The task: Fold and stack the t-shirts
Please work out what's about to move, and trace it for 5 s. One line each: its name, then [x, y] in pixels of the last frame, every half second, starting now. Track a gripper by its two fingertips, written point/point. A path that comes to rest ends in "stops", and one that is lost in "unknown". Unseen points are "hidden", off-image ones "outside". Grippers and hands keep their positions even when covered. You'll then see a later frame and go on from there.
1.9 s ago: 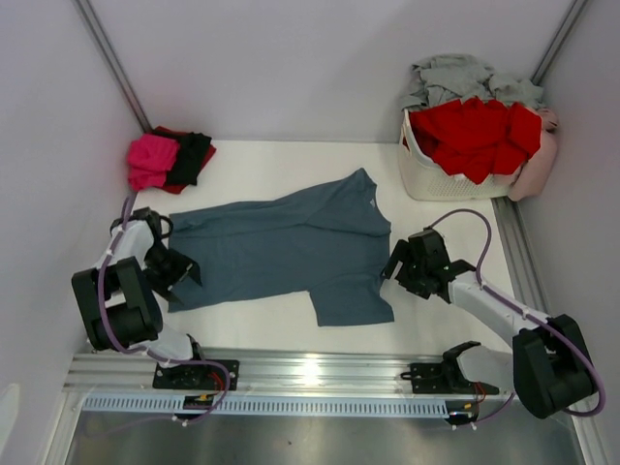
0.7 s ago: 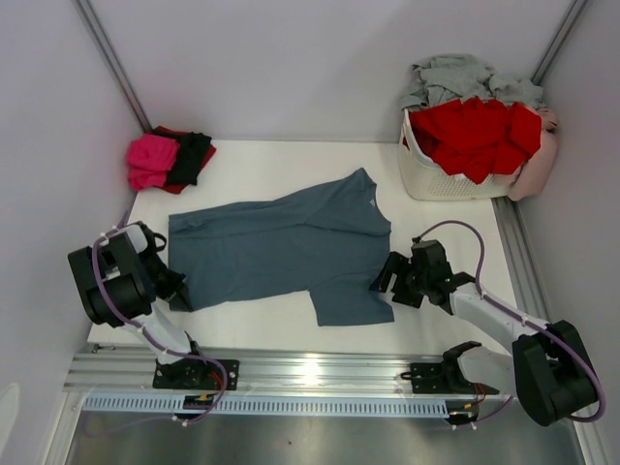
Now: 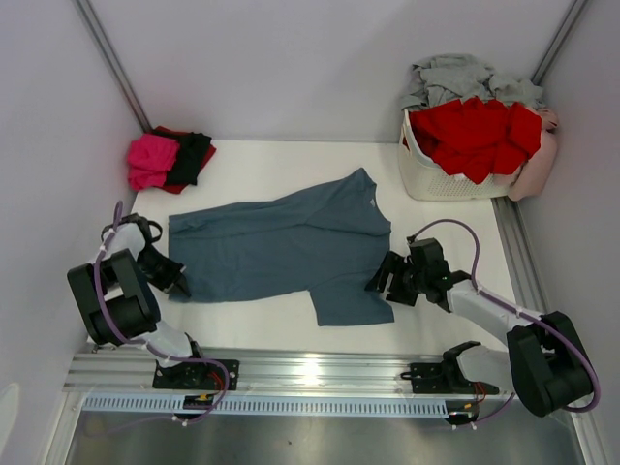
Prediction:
blue-grey t-shirt: [295, 251] [295, 251] [295, 251] [295, 251] [295, 249] [295, 243] [292, 236] [290, 231] [287, 226] stops
robot's left gripper: [188, 296]/[188, 296] [187, 295]/[187, 295] [187, 295]/[187, 295] [186, 295]/[186, 295] [178, 296]/[178, 296] [177, 288]/[177, 288] [183, 257]/[183, 257] [180, 230]/[180, 230] [182, 229]/[182, 229] [177, 230]/[188, 217] [170, 226]/[186, 208]
robot's right gripper: [366, 288]/[386, 297] [375, 305]/[393, 313] [378, 314]/[391, 321] [385, 320]/[385, 320] [401, 296]/[401, 296] [409, 270]/[409, 270] [397, 230]/[397, 230] [385, 197]/[385, 197] [364, 179]/[364, 179] [347, 172]/[372, 180] [337, 172]/[366, 177]

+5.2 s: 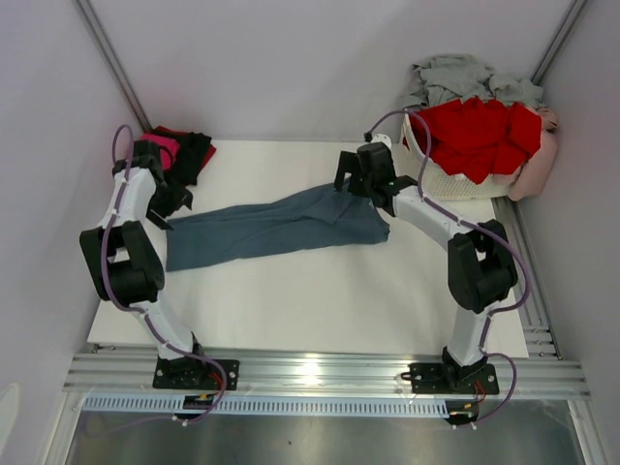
blue-grey t-shirt: [287, 226] [287, 226] [287, 226] [287, 226] [275, 227] [273, 238] [286, 253] [287, 254] stops
robot's left gripper: [172, 228]/[188, 210] [182, 233]/[200, 216] [193, 222]/[212, 210] [194, 232]/[212, 222] [196, 254]/[214, 247] [218, 276]/[238, 276] [256, 301]/[277, 303] [270, 279]/[294, 282] [246, 237]/[268, 234] [236, 242]/[257, 238] [243, 273]/[262, 269]
robot's right gripper: [338, 182]/[367, 187] [354, 224]/[384, 231] [352, 233]/[380, 241] [349, 243]/[377, 252] [333, 213]/[359, 222] [325, 176]/[348, 187] [315, 166]/[334, 179] [323, 175]/[349, 181] [334, 173]/[364, 177] [321, 233]/[350, 236] [309, 259]/[334, 261]

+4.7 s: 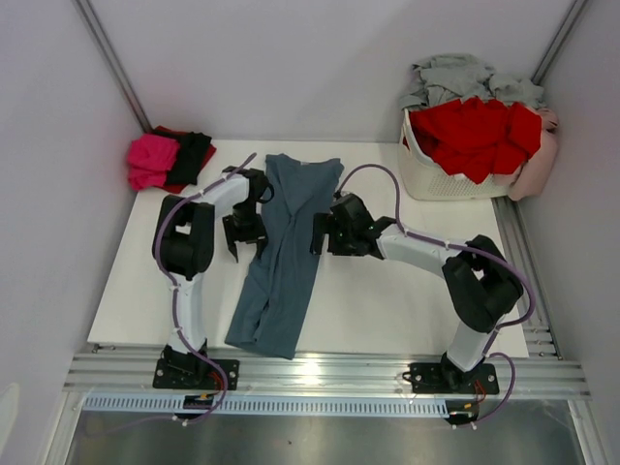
blue-grey t-shirt: [287, 255] [286, 262] [286, 266] [298, 262] [305, 261] [305, 262] [305, 262] [299, 254] [293, 246] stops
robot's left gripper: [238, 261]/[258, 258] [247, 280]/[266, 275] [249, 290]/[268, 285] [246, 300]/[265, 295] [248, 296]/[267, 290] [269, 231]/[287, 225] [267, 243]/[283, 237] [279, 234]/[279, 234] [267, 207]/[267, 207] [257, 217]/[268, 211] [240, 297]/[253, 292]
robot's right gripper: [313, 249]/[342, 251] [310, 264]/[320, 265] [313, 265]/[313, 265] [335, 252]/[335, 252] [318, 255]/[337, 257] [316, 246]/[334, 247] [304, 254]/[319, 255] [305, 264]/[321, 265] [307, 266]/[323, 267] [306, 268]/[324, 269] [328, 294]/[347, 293]

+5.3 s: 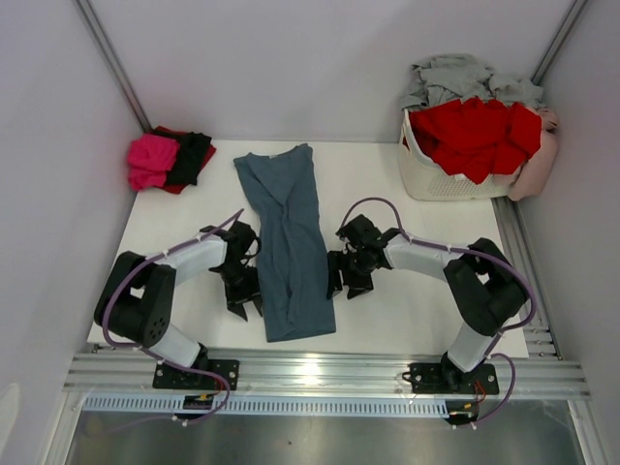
blue-grey t-shirt: [290, 242] [290, 244] [290, 252] [290, 260] [290, 260] [290, 260] [290, 260] [290, 260] [289, 260] [286, 264] [284, 265]
robot's left gripper: [248, 318]/[260, 314] [265, 321]/[277, 317] [279, 346]/[279, 346] [273, 353]/[276, 353] [258, 281]/[280, 277] [209, 232]/[231, 223] [199, 237]/[233, 221] [198, 240]/[231, 224] [198, 241]/[232, 225] [201, 245]/[234, 229] [204, 240]/[236, 224]
robot's right gripper: [328, 297]/[347, 297] [325, 310]/[331, 310] [331, 322]/[331, 322] [336, 326]/[347, 326] [313, 274]/[324, 272] [294, 263]/[303, 261] [281, 251]/[286, 249] [276, 261]/[291, 249] [284, 251]/[284, 251] [274, 268]/[277, 263] [265, 260]/[283, 236]

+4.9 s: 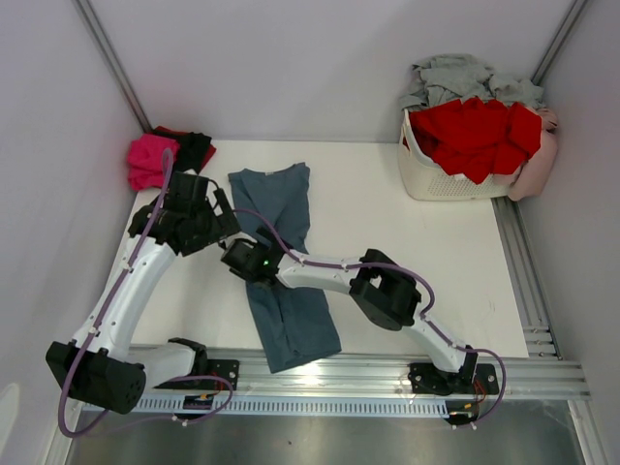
blue-grey t-shirt: [284, 265] [284, 265] [284, 265] [284, 265] [284, 265] [281, 265] [280, 266] [280, 266] [280, 266] [282, 265] [301, 248]
robot's left gripper: [203, 245]/[236, 230] [192, 230]/[223, 212] [192, 251]/[222, 233] [193, 253]/[222, 235] [194, 252]/[223, 234] [195, 253]/[224, 235] [198, 252]/[226, 235] stops
robot's right gripper: [266, 270]/[284, 245] [268, 220]/[291, 201] [285, 197]/[301, 194] [275, 213]/[284, 212] [276, 212]/[276, 212] [242, 223]/[242, 223] [241, 236]/[255, 229] [246, 238]/[266, 227] [261, 220]/[279, 214] [276, 211]/[293, 209] [305, 198]/[322, 198]

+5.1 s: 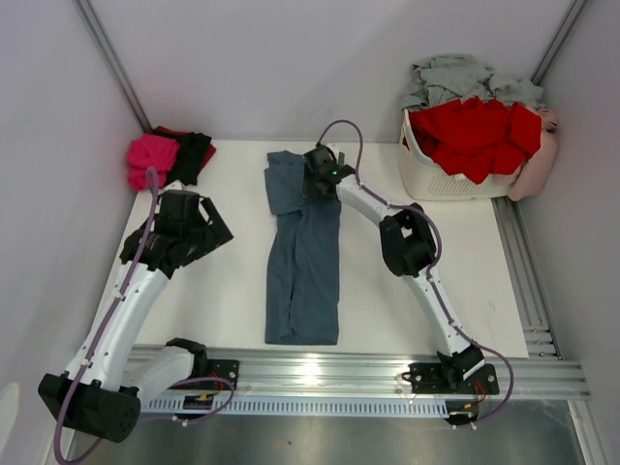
blue-grey t-shirt: [304, 244] [308, 245] [312, 246] [313, 246] [313, 246] [313, 246] [313, 249] [313, 248] [315, 241] [316, 228] [316, 213]
robot's left gripper: [201, 250]/[229, 234] [227, 242]/[249, 231] [243, 269]/[264, 260] [257, 307]/[278, 297] [266, 333]/[286, 323] [267, 342]/[289, 331] [270, 349]/[290, 341] [276, 349]/[276, 349] [282, 316]/[282, 316] [278, 291]/[278, 291] [291, 253]/[291, 253]
robot's right gripper: [311, 195]/[328, 196] [317, 203]/[342, 199] [328, 219]/[356, 214] [338, 280]/[364, 277] [335, 302]/[359, 301] [330, 310]/[354, 309] [320, 318]/[336, 316] [330, 321]/[330, 321] [330, 299]/[330, 299] [335, 275]/[335, 275] [326, 246]/[326, 246]

